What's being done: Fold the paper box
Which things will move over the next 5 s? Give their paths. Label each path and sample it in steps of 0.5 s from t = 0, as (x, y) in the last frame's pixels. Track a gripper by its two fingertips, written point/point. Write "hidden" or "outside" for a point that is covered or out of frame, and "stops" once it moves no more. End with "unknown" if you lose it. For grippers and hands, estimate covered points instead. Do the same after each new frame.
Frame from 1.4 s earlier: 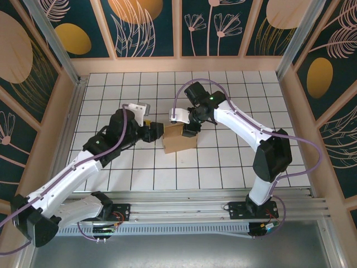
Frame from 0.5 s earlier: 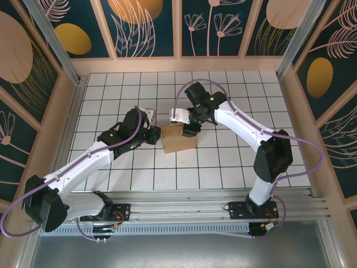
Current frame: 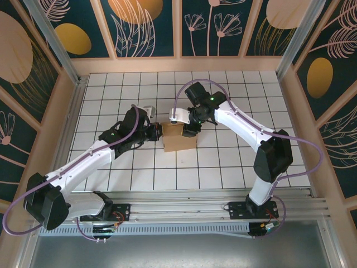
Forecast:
robot's right gripper: (183, 134)/(183, 124) (183, 133)/(183, 123) (183, 133)/(183, 123) (181, 135)/(182, 119) (201, 120)/(207, 113) (201, 128)/(206, 125) (201, 128)/(205, 125) (201, 128)/(205, 125) (201, 126)/(202, 126) (200, 121)/(201, 121) (198, 118)/(198, 118)

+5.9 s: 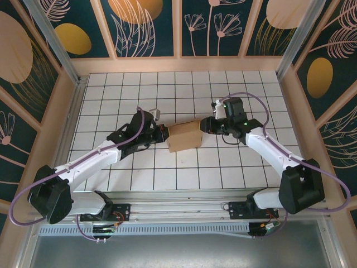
brown cardboard box: (185, 136) (185, 136) (186, 136) (186, 136) (185, 136) (183, 136) (183, 139) (183, 147) (183, 151) (179, 139) (174, 119)
robot's left gripper: (168, 133)/(168, 133) (170, 132)/(170, 132) (170, 132)/(170, 132) (165, 137)/(172, 136) (157, 128)/(166, 125) (162, 133)/(168, 130) (167, 137)/(168, 136) (160, 158)/(166, 155) (155, 149)/(166, 146) (169, 145)/(175, 143) (163, 121)/(168, 118)
robot's right gripper: (200, 126)/(203, 126) (205, 114)/(212, 115) (201, 117)/(205, 119) (201, 120)/(204, 121) (200, 121)/(202, 121) (197, 123)/(200, 123) (198, 129)/(202, 129) (202, 150)/(209, 149) (204, 149)/(213, 152) (195, 152)/(201, 155) (189, 119)/(193, 122)

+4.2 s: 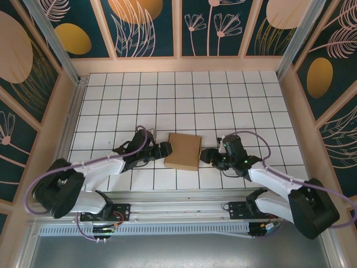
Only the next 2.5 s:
brown cardboard box: (183, 151) (177, 131) (171, 111) (167, 95) stops
robot's left gripper: (159, 152)/(171, 148) (168, 139)/(174, 137) (156, 104)/(160, 101) (151, 95)/(158, 90) (133, 89)/(147, 84) (98, 134)/(119, 130)
robot's right gripper: (200, 157)/(207, 160) (194, 145)/(199, 148) (182, 104)/(186, 107) (176, 90)/(182, 94) (212, 85)/(224, 88) (245, 125)/(263, 132)

